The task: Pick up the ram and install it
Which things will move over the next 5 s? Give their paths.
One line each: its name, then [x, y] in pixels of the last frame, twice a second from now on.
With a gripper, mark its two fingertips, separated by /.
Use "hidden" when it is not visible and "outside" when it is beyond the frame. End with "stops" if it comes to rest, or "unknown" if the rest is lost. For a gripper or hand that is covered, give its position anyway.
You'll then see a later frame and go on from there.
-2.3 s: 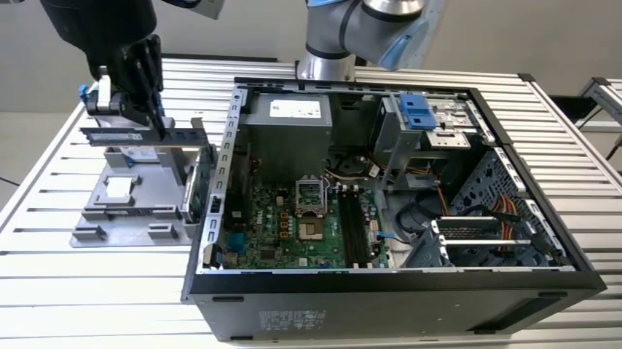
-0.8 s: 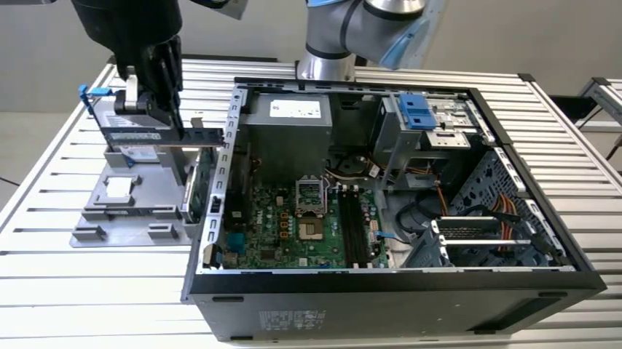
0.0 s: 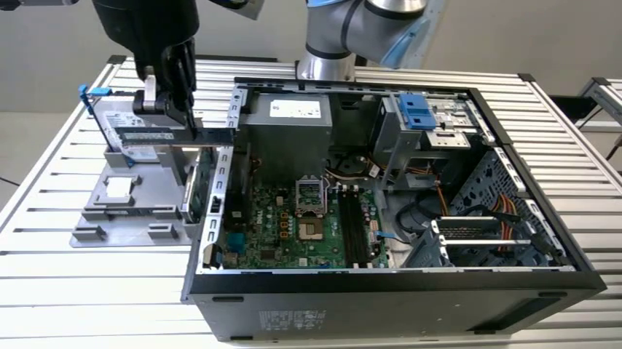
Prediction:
RAM stick: [176, 137] [184, 137] [193, 137] [202, 137] [211, 136] [220, 136] [228, 136] [236, 136] [245, 136] [253, 136] [264, 136]
gripper: [187, 135]/[187, 135] [196, 135]/[196, 135] [205, 135]/[205, 135] [213, 135]/[213, 135] [222, 135]/[222, 135] [231, 135]/[231, 135] [239, 135]/[239, 135] [247, 135]/[247, 135] [255, 135]/[255, 135] [263, 135]/[263, 135] [273, 135]/[273, 135]

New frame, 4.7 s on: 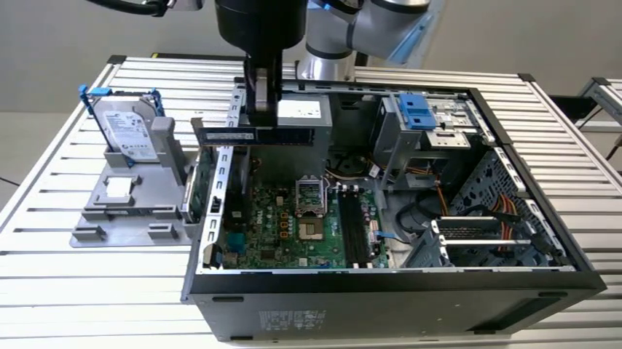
RAM stick: [257, 136] [269, 136] [279, 136] [289, 136] [302, 136] [315, 137] [326, 137] [335, 137] [344, 137] [353, 137] [362, 137]
gripper: [266, 135]/[266, 135] [278, 135]/[278, 135] [290, 136]/[290, 136] [299, 136]/[299, 136] [315, 136]/[315, 136] [324, 136]/[324, 136] [333, 136]/[333, 136] [343, 137]/[343, 137] [352, 137]/[352, 137] [362, 136]/[362, 136] [371, 136]/[371, 136]

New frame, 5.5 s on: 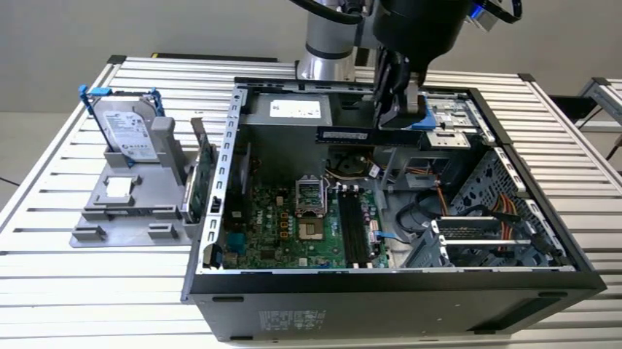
RAM stick: [370, 137] [375, 136] [379, 136] [383, 136] [387, 136] stops
gripper: [378, 136]/[378, 136] [385, 136]/[385, 136] [390, 136]/[390, 136] [393, 135]/[393, 135] stops

